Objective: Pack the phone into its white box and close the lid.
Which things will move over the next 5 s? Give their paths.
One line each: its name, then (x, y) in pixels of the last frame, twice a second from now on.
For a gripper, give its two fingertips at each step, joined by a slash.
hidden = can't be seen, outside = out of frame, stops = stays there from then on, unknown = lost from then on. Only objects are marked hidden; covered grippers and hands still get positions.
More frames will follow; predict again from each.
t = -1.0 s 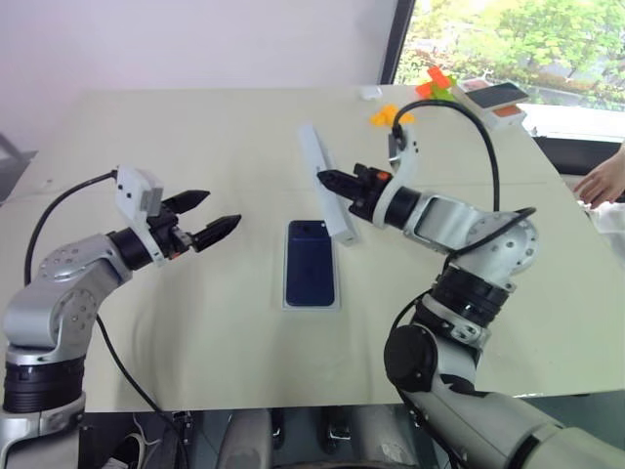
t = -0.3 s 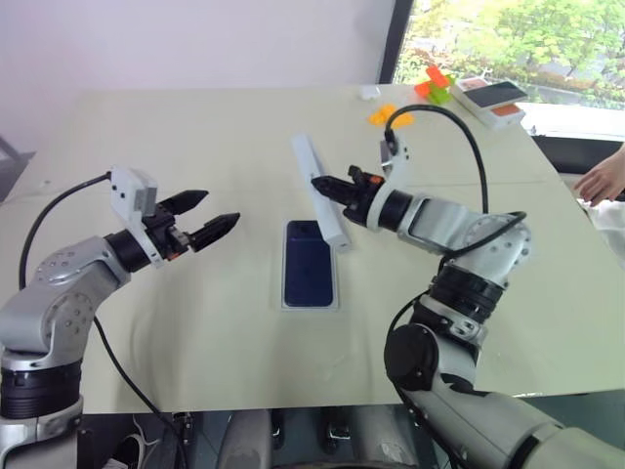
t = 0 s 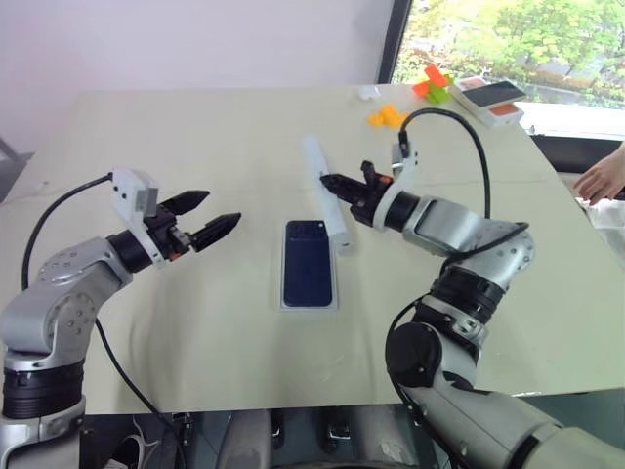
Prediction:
white phone box lid: (327, 194) (299, 186) (262, 203) (271, 240) (272, 237) (270, 243) (269, 243) (270, 242) (273, 242) (298, 255) (296, 255)
left gripper: (210, 192)/(241, 214) (211, 193)/(242, 215) (207, 197)/(239, 221) (197, 209)/(229, 234) (201, 212)/(231, 235) (217, 222)/(237, 236) (245, 235)/(248, 238) (245, 235)/(248, 238) (261, 234)/(264, 236) (296, 246)/(299, 249) (246, 223)/(249, 226)
right gripper: (319, 178)/(323, 184) (289, 166)/(293, 173) (248, 184)/(253, 190) (259, 218)/(263, 224) (264, 212)/(269, 217) (259, 224)/(263, 230) (264, 221)/(269, 227) (308, 198)/(312, 204) (346, 207)/(335, 252) (358, 210)/(347, 252) (360, 205)/(348, 247)

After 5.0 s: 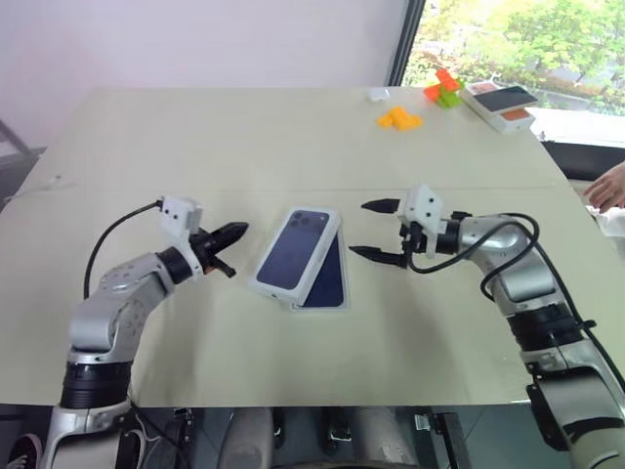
white phone box lid: (296, 255) (296, 255) (307, 253) (317, 252) (321, 253) (323, 255) (323, 262) stops
left gripper: (246, 223)/(249, 226) (249, 234)/(252, 236) (270, 251)/(273, 254) (287, 261)/(288, 265) (288, 262)/(290, 265) (290, 265)/(292, 268) (289, 276)/(291, 279) (270, 271)/(272, 274) (306, 255)/(308, 258) (301, 261)/(303, 264) (287, 234)/(290, 236)
right gripper: (360, 205)/(348, 247) (352, 230)/(351, 234) (347, 236)/(346, 240) (346, 242)/(345, 245) (351, 249)/(350, 252) (351, 255)/(350, 258) (352, 265)/(351, 269) (362, 270)/(361, 273) (348, 241)/(347, 244) (341, 259)/(339, 262) (342, 232)/(341, 235)

